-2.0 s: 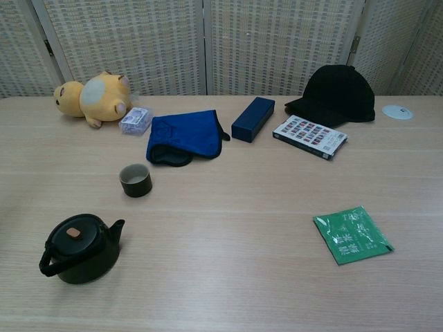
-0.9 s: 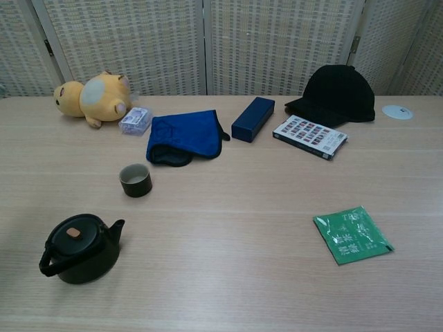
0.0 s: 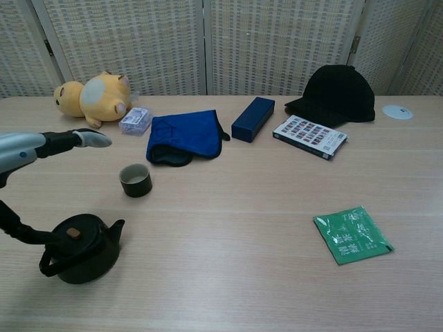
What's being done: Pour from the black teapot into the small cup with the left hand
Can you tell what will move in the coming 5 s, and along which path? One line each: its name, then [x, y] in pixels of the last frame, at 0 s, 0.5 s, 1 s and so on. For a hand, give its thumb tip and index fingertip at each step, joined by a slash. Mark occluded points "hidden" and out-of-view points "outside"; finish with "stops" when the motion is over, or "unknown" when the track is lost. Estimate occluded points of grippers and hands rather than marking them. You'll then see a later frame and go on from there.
black teapot: [82, 249] [82, 249] [82, 249] [82, 248] [80, 225] [85, 202] [94, 183] [98, 175] stops
left robot hand: [60, 239]/[110, 142] [78, 266]/[132, 165] [89, 275]/[143, 178] [75, 271]/[127, 181] [64, 244]/[109, 163] [64, 219]/[100, 145] [66, 195]/[97, 127] [58, 183]/[84, 116] [59, 195]/[85, 144] [69, 207]/[91, 166] [64, 207]/[84, 171]

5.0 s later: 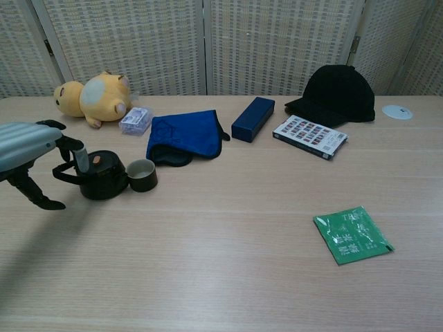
black teapot: [98, 175] [98, 175] [98, 175] [98, 175] [97, 178] [97, 179] [96, 181] [94, 186] [89, 192] [80, 205] [70, 190]
left robot hand: [64, 207]/[84, 171] [62, 210]/[82, 175] [64, 214]/[84, 179] [66, 221]/[87, 185] [68, 226]/[88, 192] [64, 231]/[84, 197] [65, 234]/[77, 202] [69, 231]/[60, 205] [100, 201]/[47, 193] [107, 175]/[43, 179] [95, 138]/[33, 161]

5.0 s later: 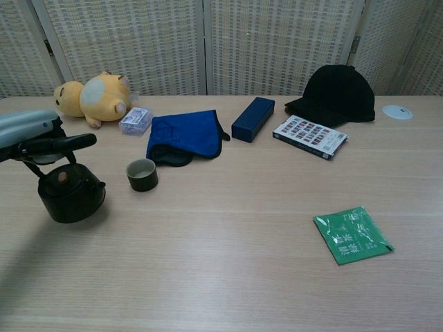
black teapot: [70, 190] [58, 180] [56, 176] [62, 172] [89, 157] [91, 143] [96, 145] [98, 142] [100, 141] [101, 139] [101, 137]
left robot hand: [95, 138]/[33, 161] [83, 142]/[25, 141] [81, 133]/[26, 136] [82, 133]/[33, 133] [110, 120]/[65, 116] [121, 118]/[82, 113] [128, 124]/[91, 119] [134, 126]/[101, 120] [137, 128]/[107, 122] [140, 129]/[111, 124] [141, 129]/[113, 124]

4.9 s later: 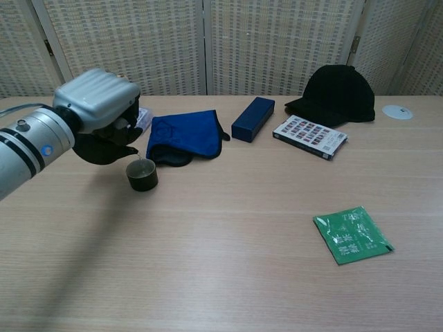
black teapot: [101, 138] [99, 135] [97, 134] [95, 133] [95, 134] [94, 136] [94, 141] [95, 141] [80, 151] [67, 165] [75, 176]
left robot hand: [141, 129]/[113, 124] [140, 128]/[111, 123] [138, 129]/[110, 124] [137, 129]/[108, 124] [136, 130]/[108, 124] [135, 130]/[107, 124] [132, 128]/[101, 122] [119, 111]/[83, 110] [96, 97]/[45, 116] [84, 104]/[35, 130] [90, 124]/[42, 147]

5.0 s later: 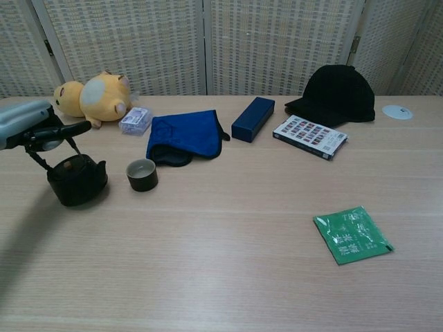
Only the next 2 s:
black teapot: [75, 176] [73, 181] stops
left robot hand: [90, 124]/[42, 147] [96, 137]/[58, 160] [86, 122]/[73, 127] [37, 124]/[31, 113] outside

